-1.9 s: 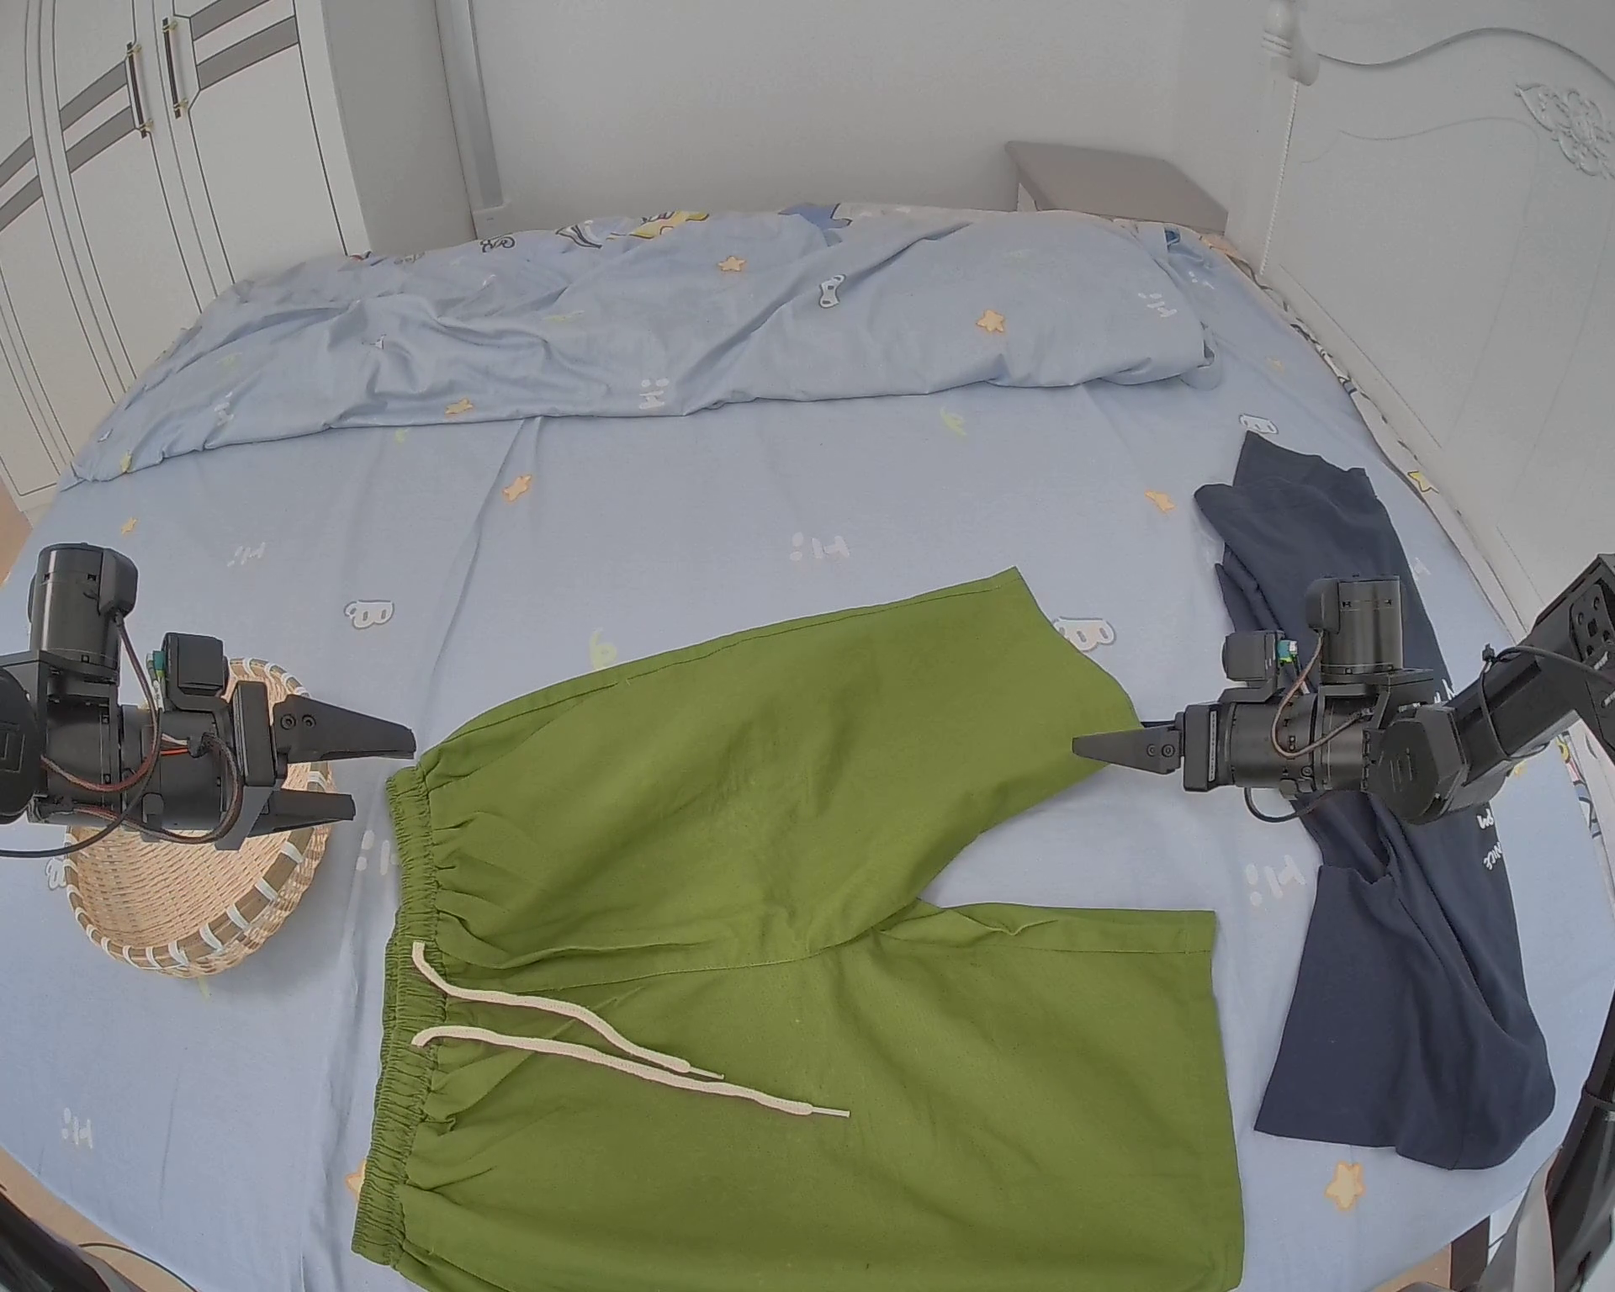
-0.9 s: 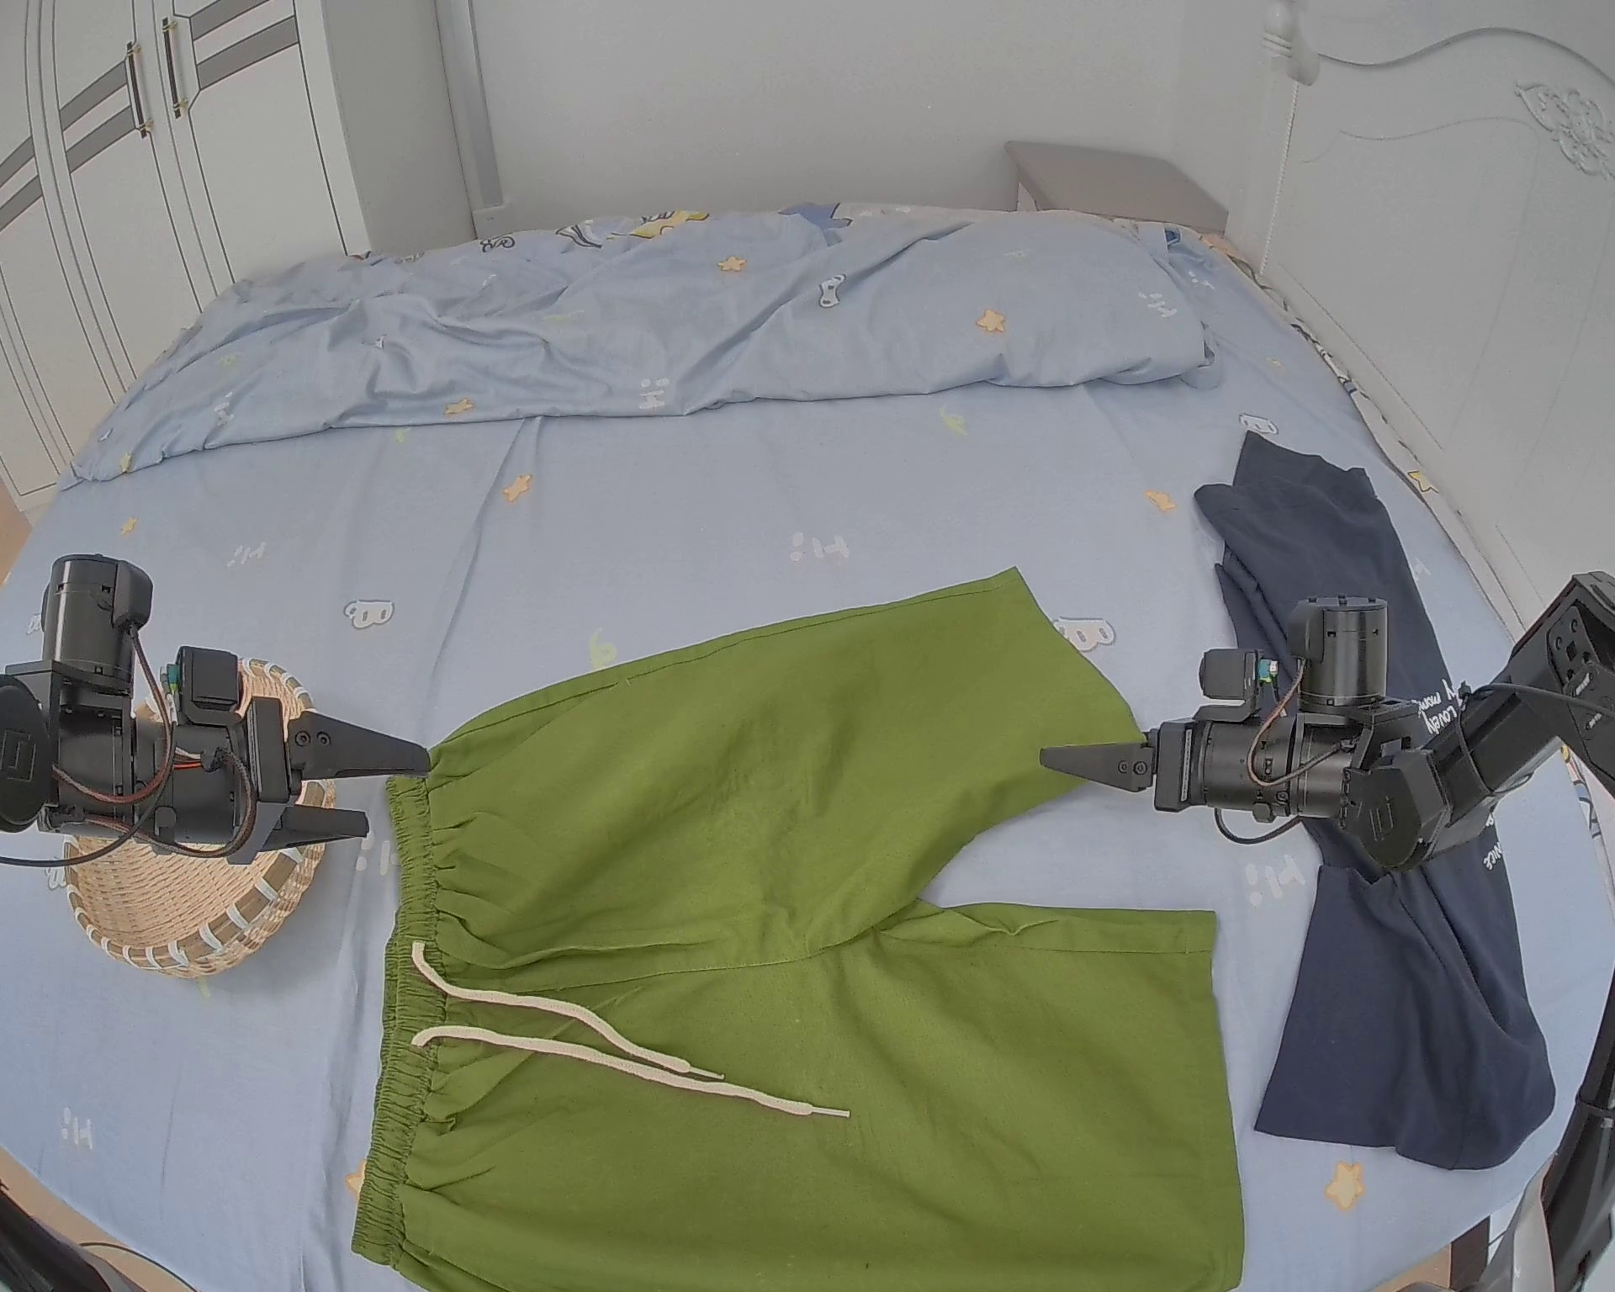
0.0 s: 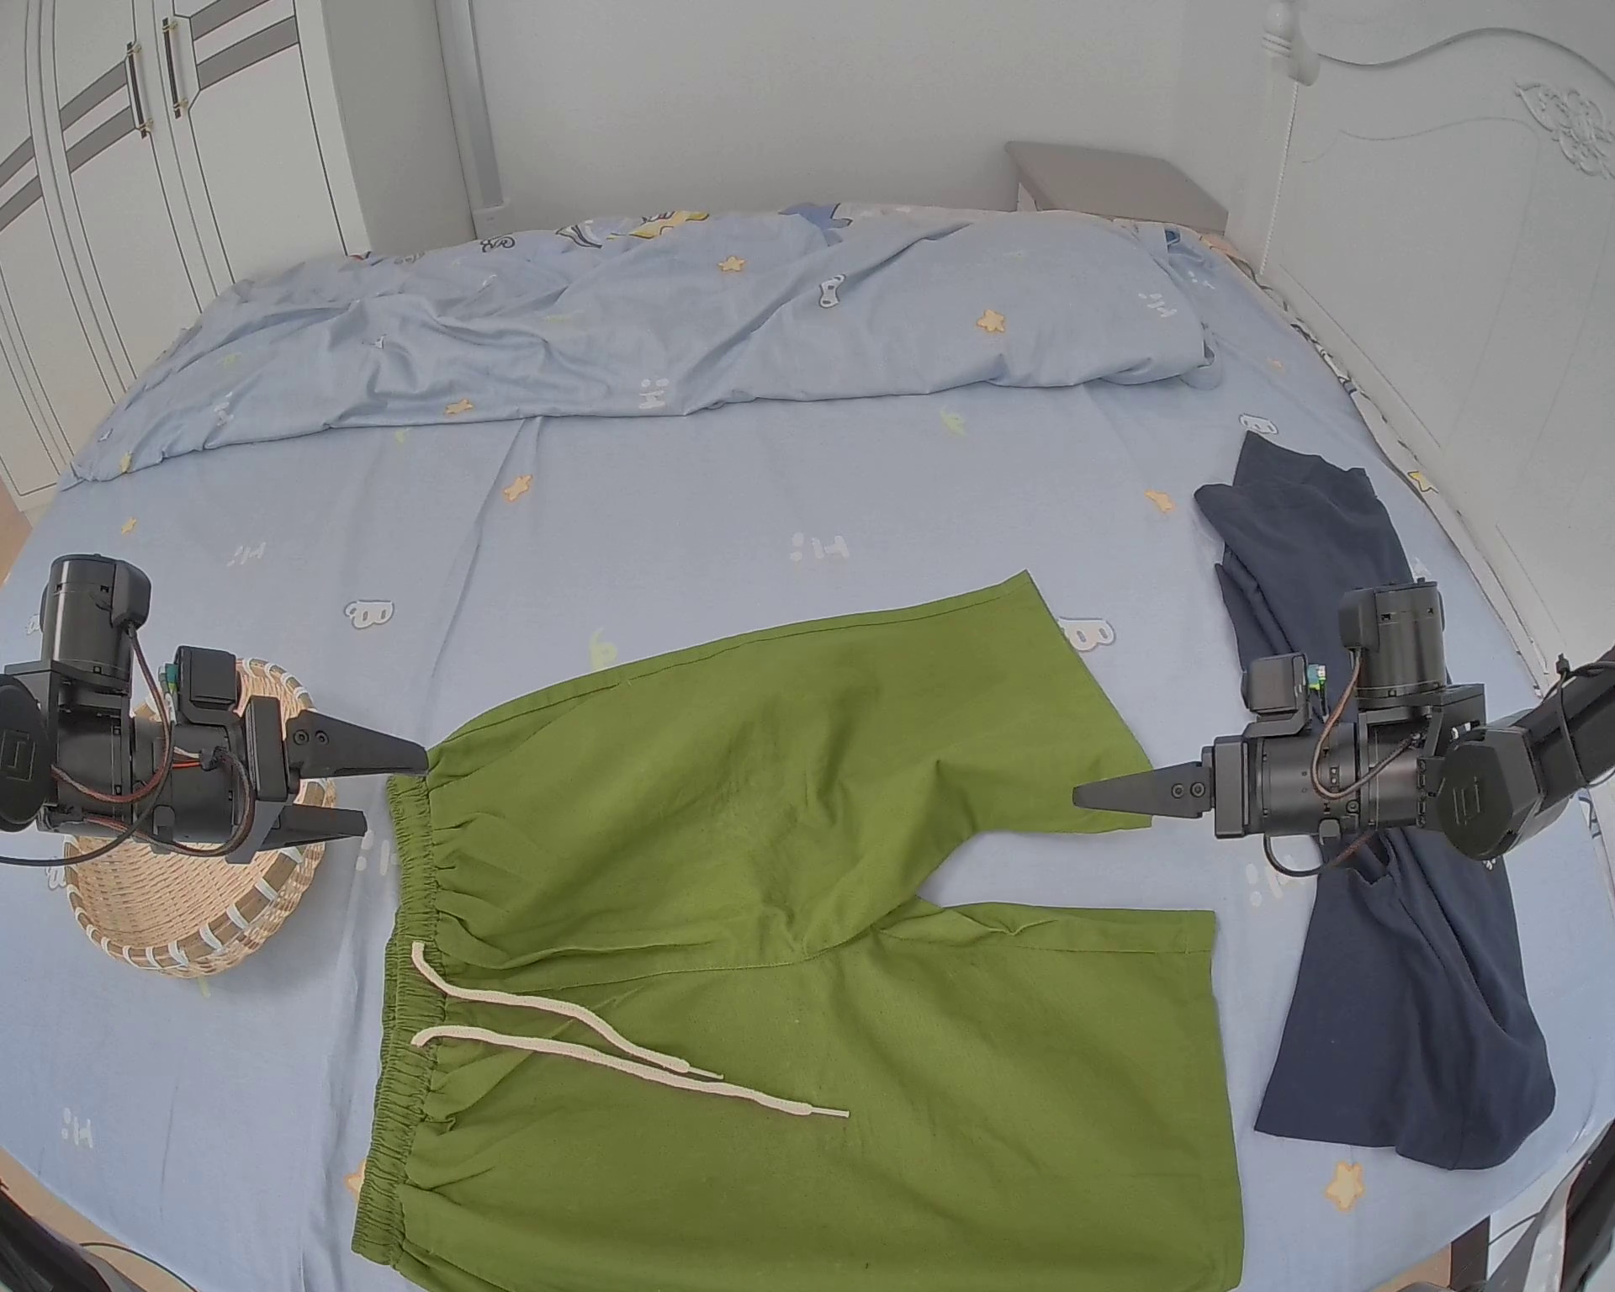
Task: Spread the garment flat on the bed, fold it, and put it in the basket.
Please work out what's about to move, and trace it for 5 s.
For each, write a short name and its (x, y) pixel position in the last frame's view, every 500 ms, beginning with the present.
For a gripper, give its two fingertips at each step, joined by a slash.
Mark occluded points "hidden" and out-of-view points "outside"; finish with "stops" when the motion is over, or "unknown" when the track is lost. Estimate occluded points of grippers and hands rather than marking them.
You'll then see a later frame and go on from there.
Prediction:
robot's left gripper: (357, 810)/(412, 750) (351, 809)/(406, 746) (349, 958)/(404, 899) (327, 1175)/(386, 1166) (358, 1215)/(420, 1213) (354, 1239)/(424, 1237) (369, 1242)/(433, 1239) (398, 1228)/(407, 1227) (396, 1240)/(403, 1240) (370, 1217)/(377, 1216) (372, 1216)/(378, 1216)
robot's right gripper: (1070, 796)/(1119, 790) (1167, 781)/(1214, 788) (1216, 854)/(1260, 862) (1228, 1073)/(1271, 1057) (1235, 1109)/(1276, 1082) (1234, 1110)/(1276, 1082) (1233, 1120)/(1275, 1090) (1233, 1125)/(1275, 1093) (1233, 1146)/(1275, 1114) (1208, 1234)/(1254, 1197) (1166, 1290)/(1224, 1238)

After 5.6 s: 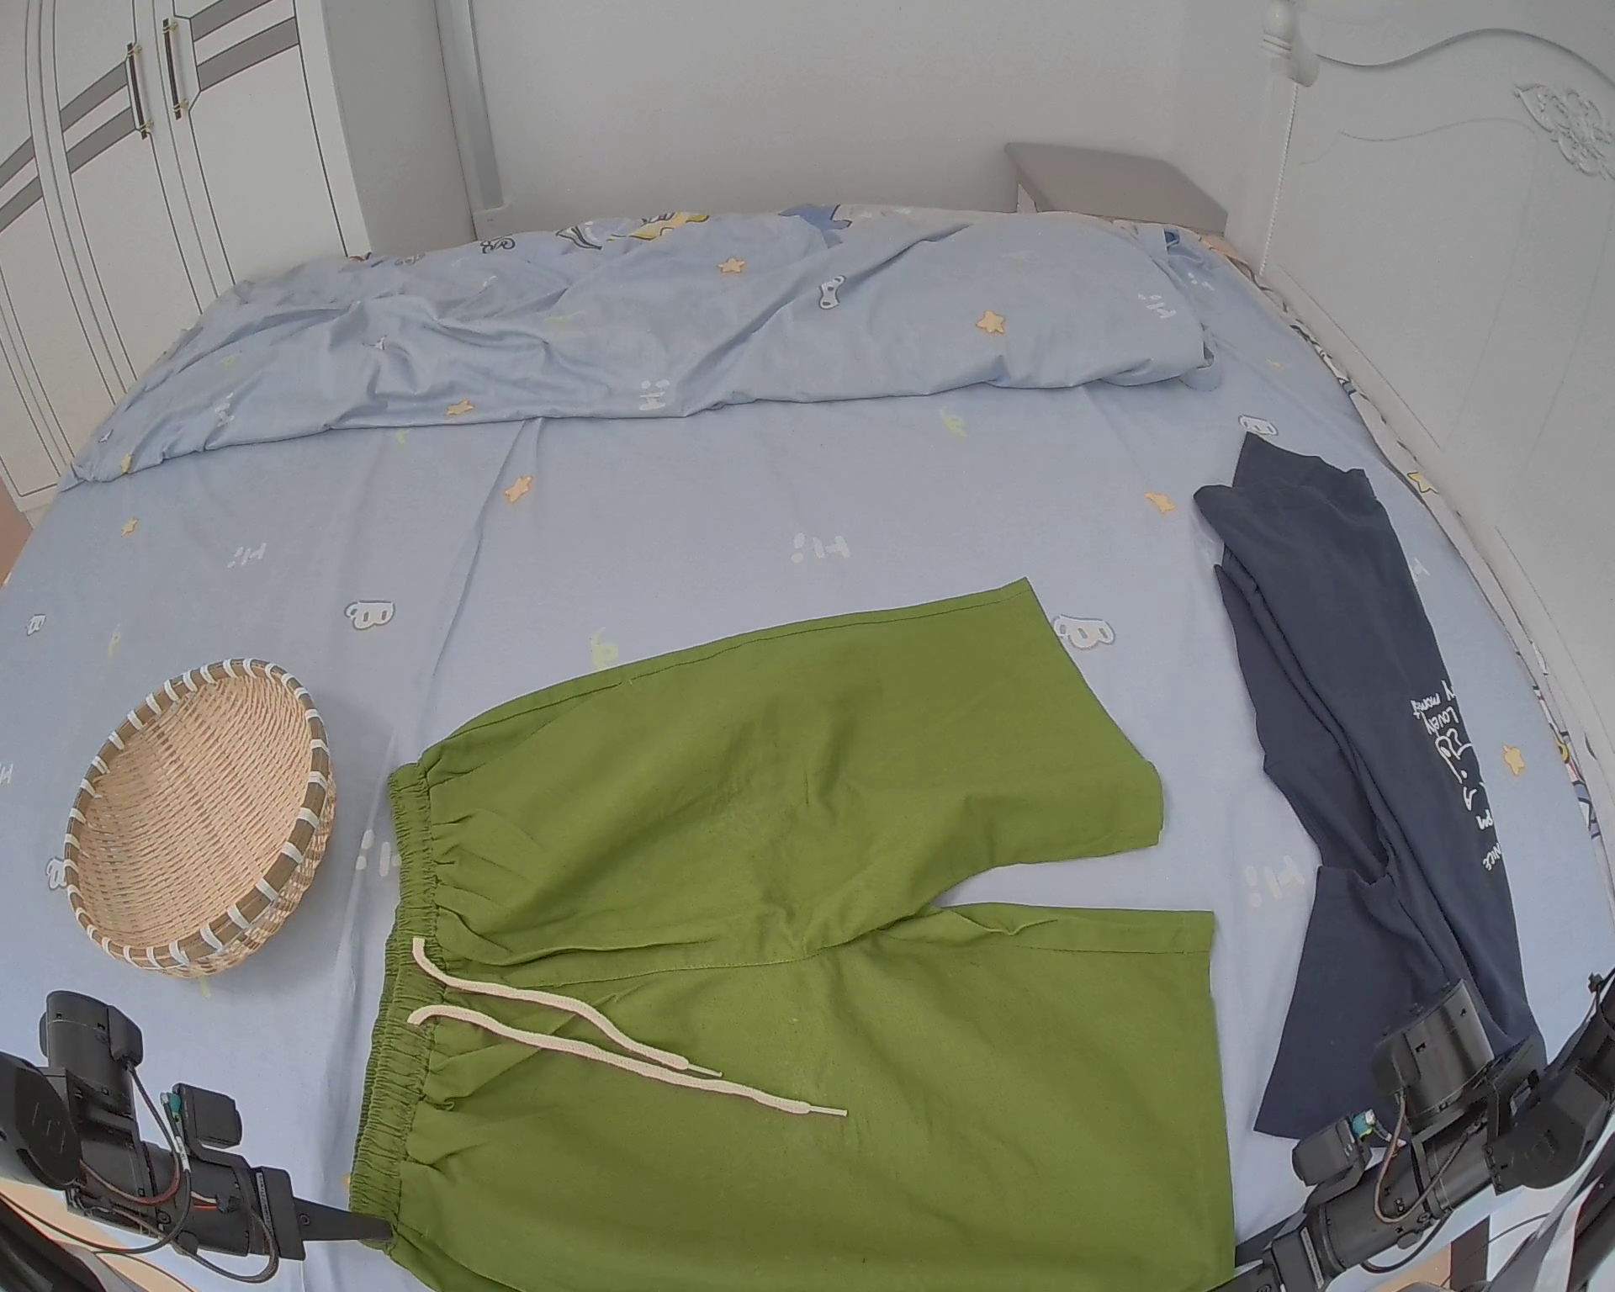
green shorts: (802, 974) (802, 974) (803, 973) (803, 942) (798, 867) (800, 793) (806, 752) (802, 757) (797, 765) (800, 775) (809, 783)
robot's left gripper: (373, 1219)/(380, 1219) (373, 1220)/(380, 1220) (373, 1220)/(379, 1220) (368, 1210)/(374, 1208) (314, 1015)/(318, 1008) (291, 783)/(296, 772) (319, 753)/(325, 742) (340, 755)/(345, 745) (349, 749)/(354, 739) stops
robot's right gripper: outside/(1209, 1269) outside/(1197, 1283) outside (1207, 1238)/(1212, 1234) (1229, 962)/(1233, 961) (1221, 636)/(1225, 640) (1148, 499)/(1154, 504) (1126, 523)/(1132, 528) (1097, 547)/(1102, 551) (1128, 578)/(1133, 583) (1190, 611)/(1194, 615)

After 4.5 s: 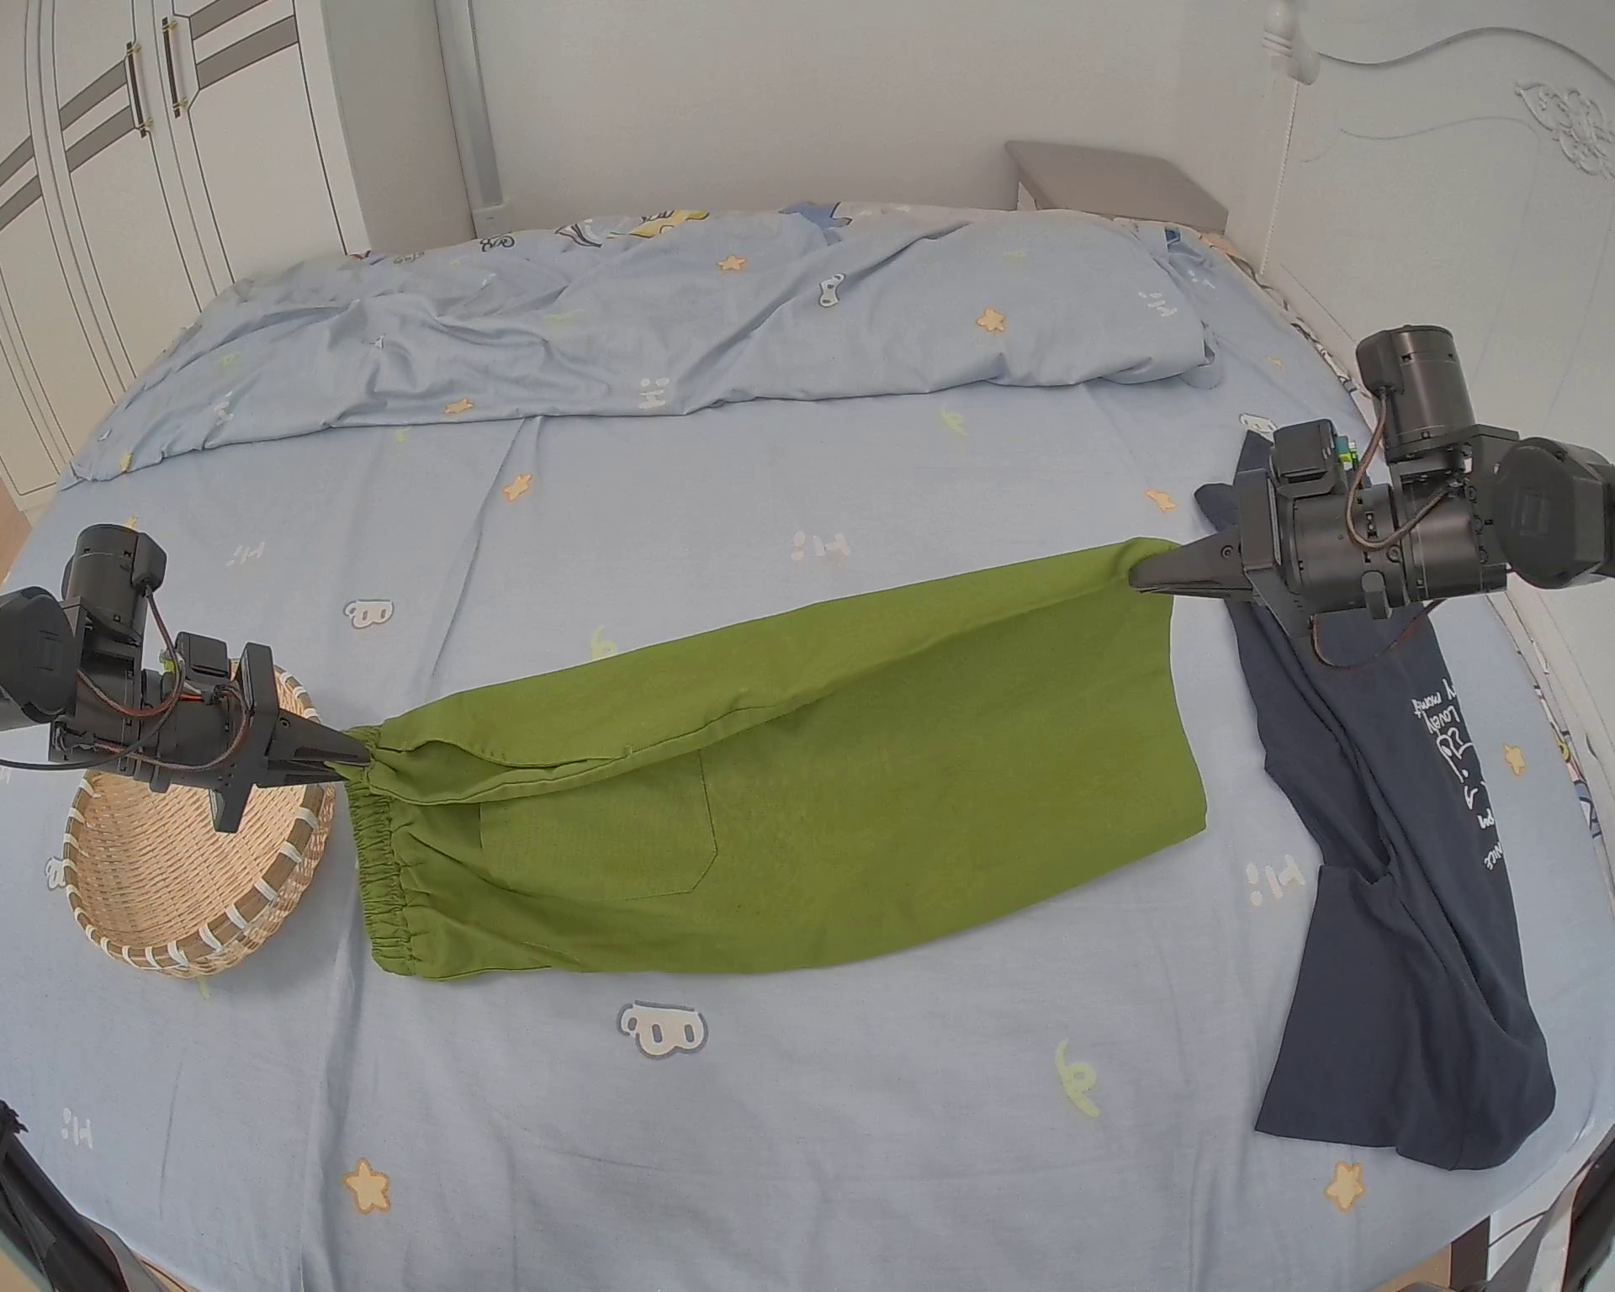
green shorts: (800, 775) (809, 783) (810, 773) (798, 769) (788, 778) (772, 792) stops
robot's left gripper: (351, 757)/(356, 747) (352, 761)/(357, 751) (351, 762)/(356, 752) (347, 762)/(352, 752) (347, 760)/(352, 749) (336, 788)/(385, 691) (380, 778)/(431, 682) (373, 883)/(432, 823) (367, 897)/(439, 850) (388, 904)/(459, 863) (408, 858)/(470, 807)
robot's right gripper: (1128, 578)/(1133, 583) (1190, 611)/(1194, 615) (1155, 570)/(1160, 574) (1107, 543)/(1112, 546) (1083, 570)/(1088, 573) (1022, 576)/(1086, 616) (1051, 666)/(1115, 705) (1096, 664)/(1155, 700) (1103, 677)/(1161, 711) stops

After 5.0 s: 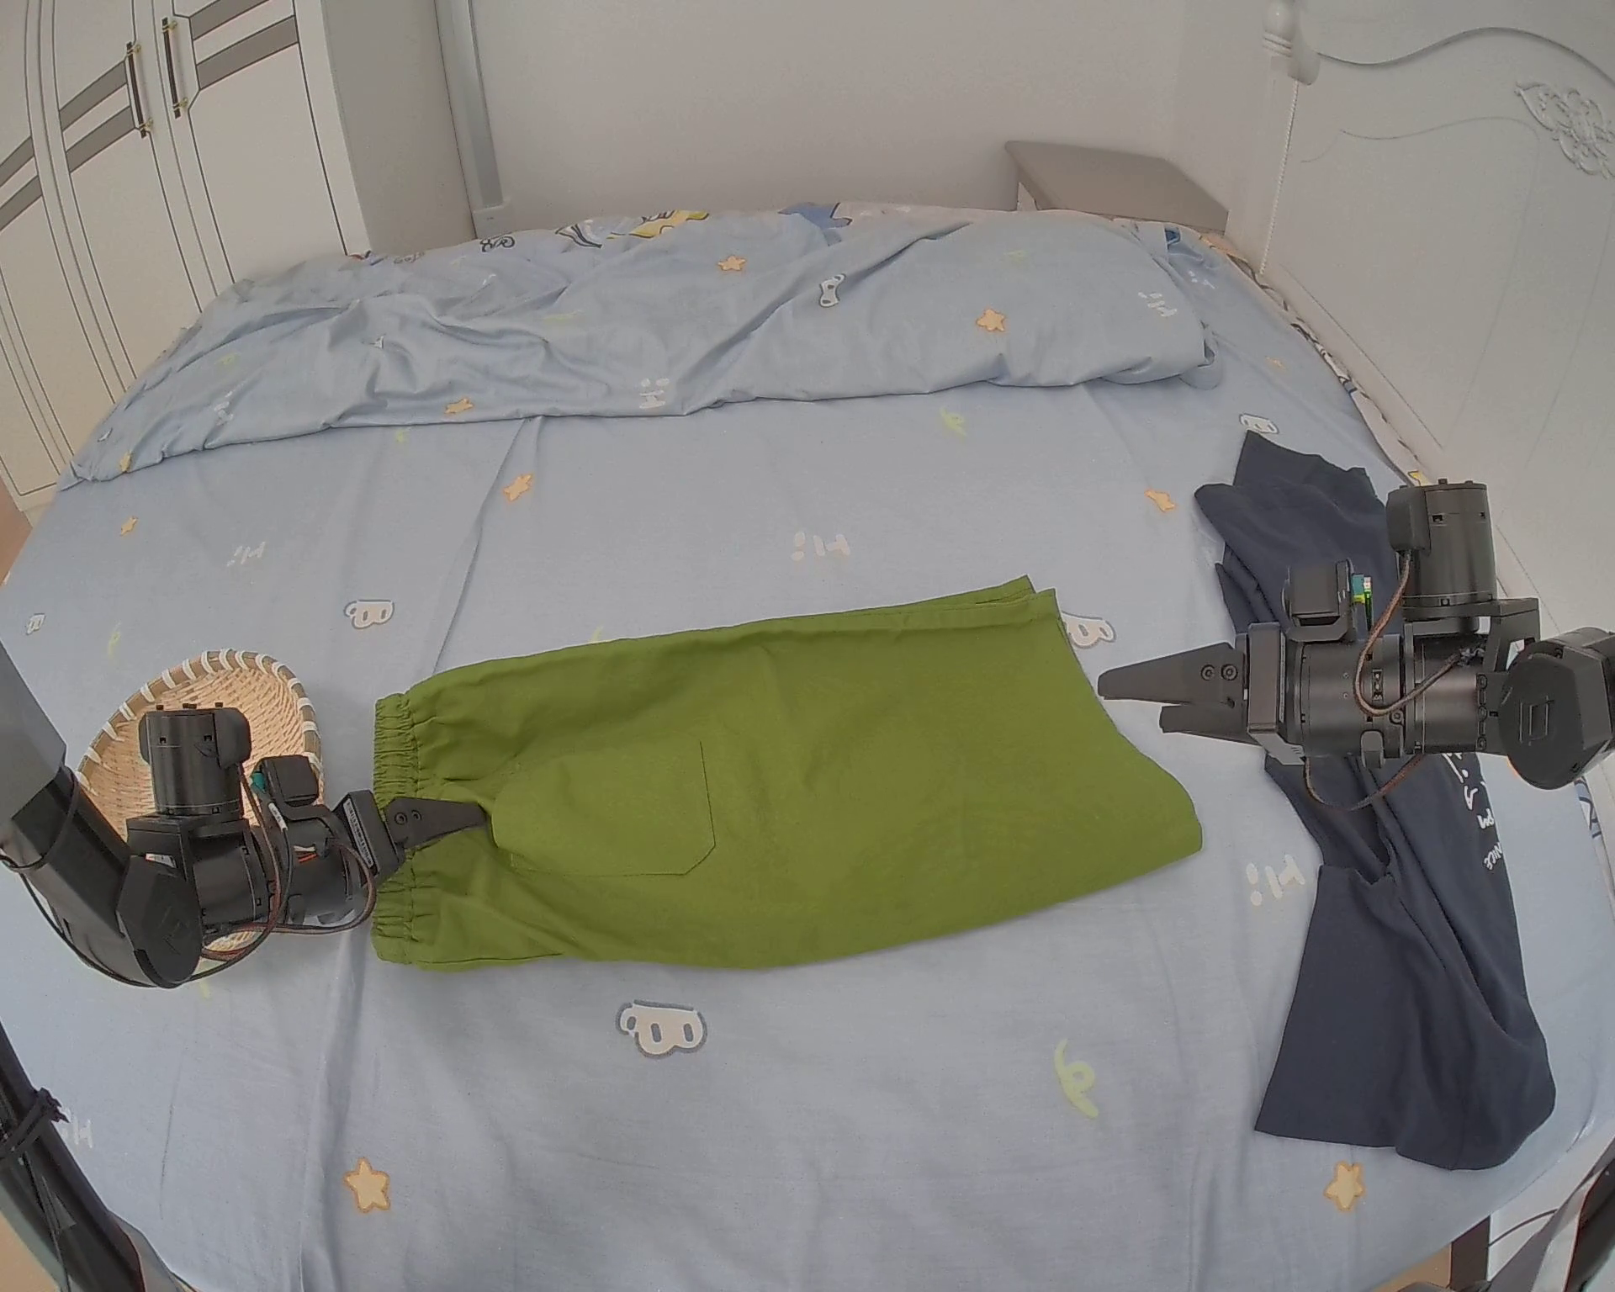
green shorts: (772, 787) (772, 787) (772, 787) (770, 789) (768, 790) (767, 790) (769, 790) (772, 790) (775, 790) (785, 828) (798, 949)
robot's left gripper: (408, 858)/(470, 807) (420, 882)/(467, 827) (398, 896)/(433, 837) (422, 868)/(439, 837) (422, 860)/(427, 849) (422, 856)/(427, 845) (426, 858)/(432, 848) (424, 857)/(429, 847) (419, 854)/(425, 844) (416, 872)/(420, 859) (380, 942)/(386, 932)
robot's right gripper: (1096, 687)/(1154, 718) (1099, 681)/(1158, 713) (1094, 686)/(1154, 718) (1097, 680)/(1156, 712) (1094, 707)/(1154, 741) (1090, 755)/(1152, 787) (1037, 793)/(1101, 819) (1046, 797)/(1091, 821) (1079, 794)/(1084, 797) (1115, 796)/(1120, 798) (1176, 994)/(1181, 995)

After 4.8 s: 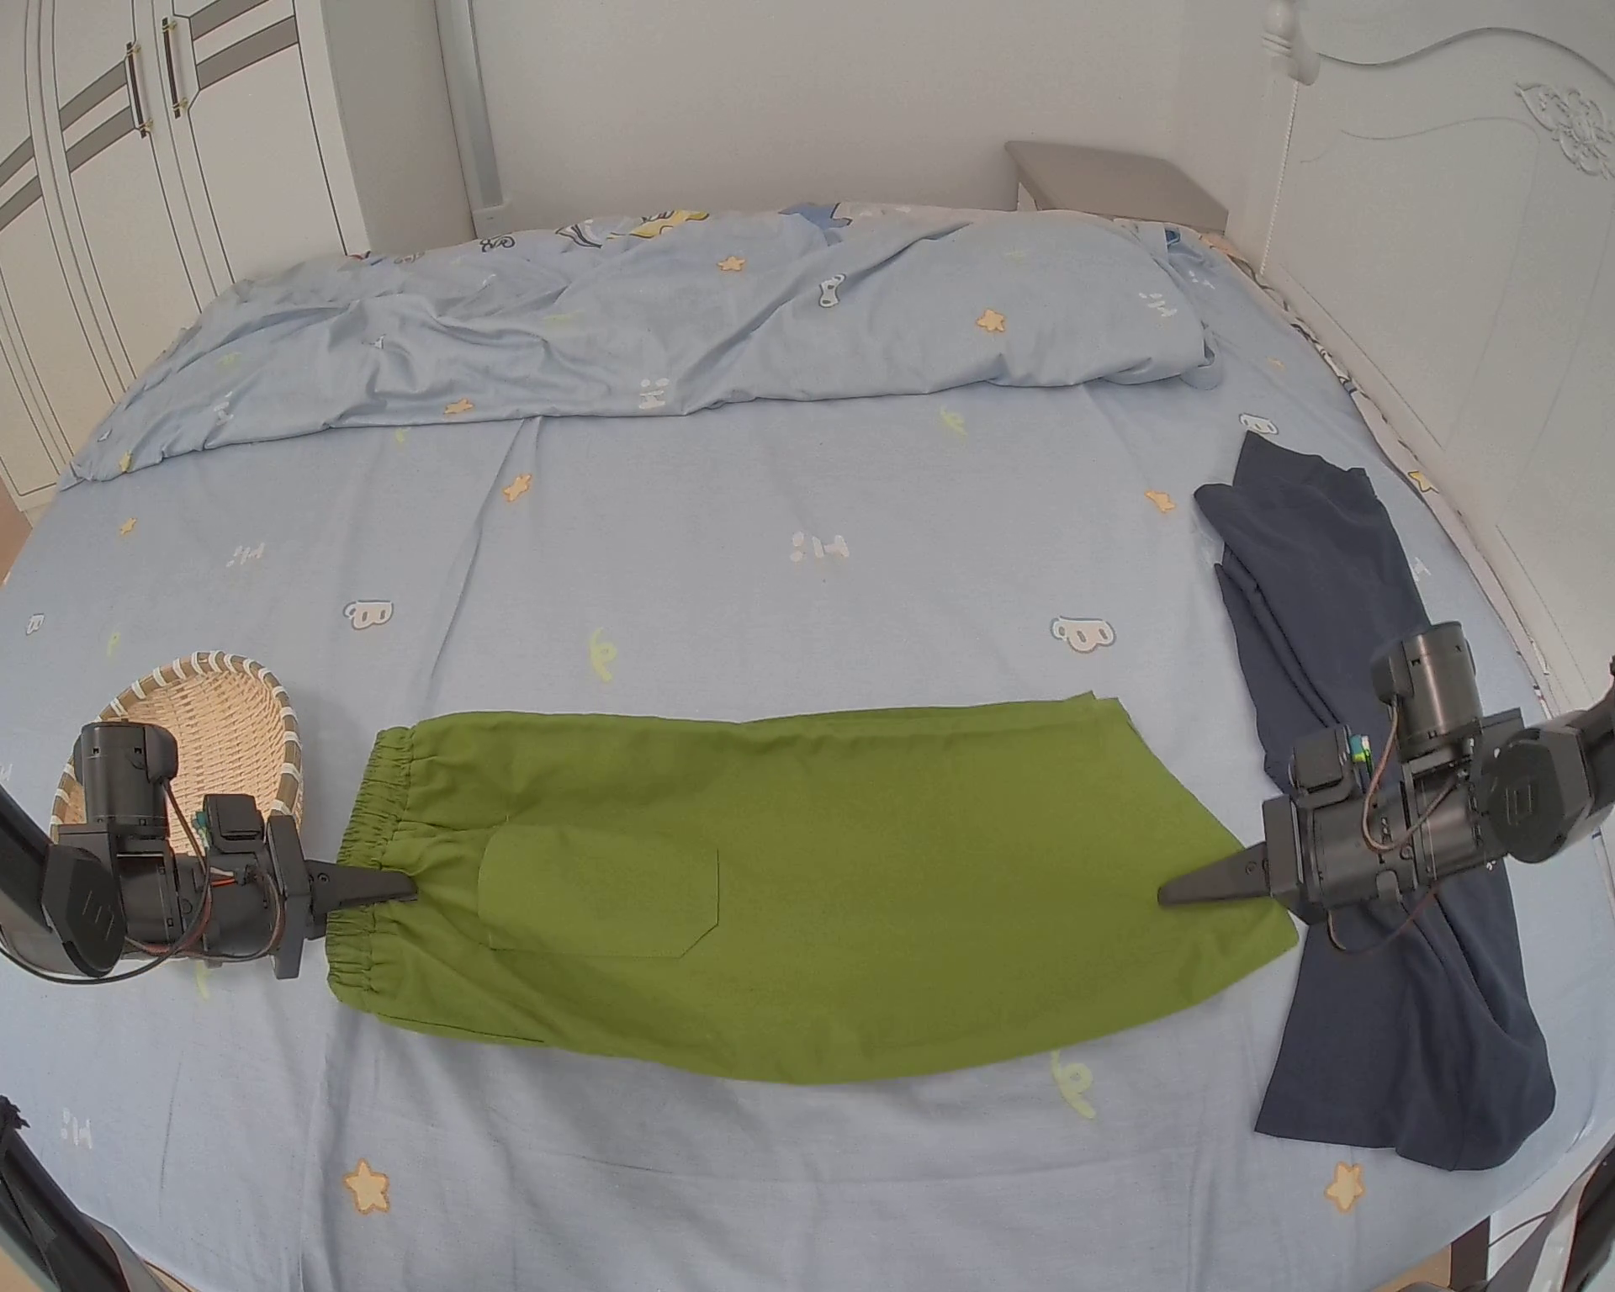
green shorts: (797, 886) (800, 1045) (782, 1095) (729, 1090) (685, 1085) (680, 1080) (719, 1077) (783, 1072) (847, 1074) (862, 1081) (865, 1087)
robot's left gripper: (396, 890)/(400, 878) (364, 1033)/(370, 1026) (358, 1081)/(364, 1075) (331, 1075)/(337, 1068) (227, 1002)/(234, 998) (284, 1005)/(296, 1006) (403, 1006)/(419, 1019) (663, 1017)/(691, 1028) (816, 1049)/(845, 1062) (885, 1085)/(953, 1117) (908, 1008)/(1090, 1050)
robot's right gripper: (1158, 892)/(1162, 894) (1182, 1100)/(1187, 1099) (1158, 1171)/(1193, 1153) (1172, 1032)/(1228, 1024) (1226, 851)/(1279, 866) (1240, 832)/(1290, 847) (1240, 834)/(1290, 849) (1237, 840)/(1288, 854) (1225, 850)/(1282, 864) (1219, 854)/(1277, 868) (1214, 862)/(1271, 874)

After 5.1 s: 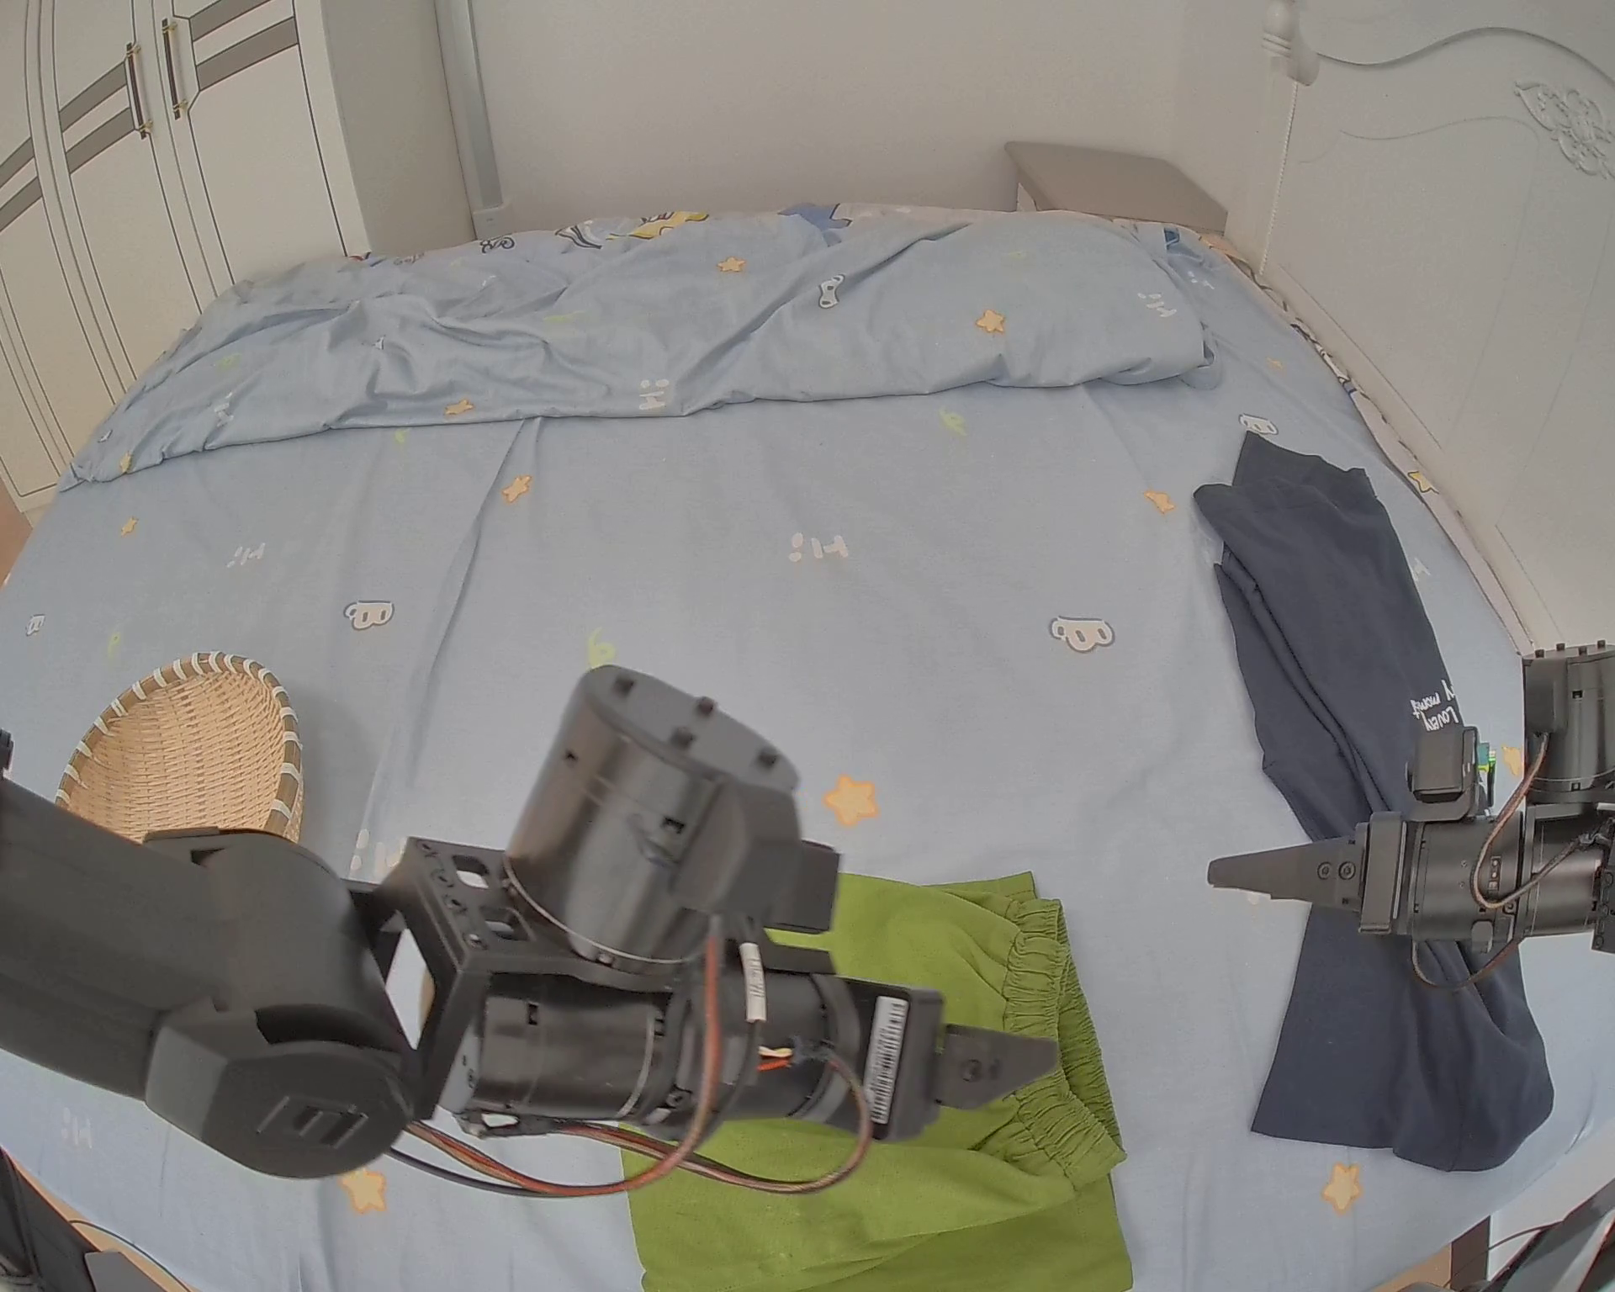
green shorts: (865, 1088) (865, 1088) (865, 1088) (863, 1088) (856, 1089) (823, 1069) (675, 950) (615, 901) (613, 898) (624, 915) (636, 790)
wicker basket: (177, 807) (177, 807) (177, 807) (177, 807) (177, 807) (177, 807) (172, 806) (192, 809) (245, 820) (310, 833) (328, 840)
robot's left gripper: (865, 1007)/(1043, 1038) (614, 1038)/(730, 1032) (638, 1062)/(737, 1061) (724, 1084)/(812, 1077) (760, 1127)/(768, 1126) (717, 1086)/(727, 1082) (587, 846)/(595, 840) (561, 796)/(570, 789) (564, 787)/(573, 781) (579, 808)/(589, 803) (583, 670)/(592, 667)
robot's right gripper: (1205, 874)/(1263, 884) (1164, 940)/(1223, 929) (1166, 951)/(1223, 934) (1166, 952)/(1223, 935) (1168, 945)/(1225, 929) (1187, 867)/(1242, 870) (1202, 818)/(1255, 833) stops

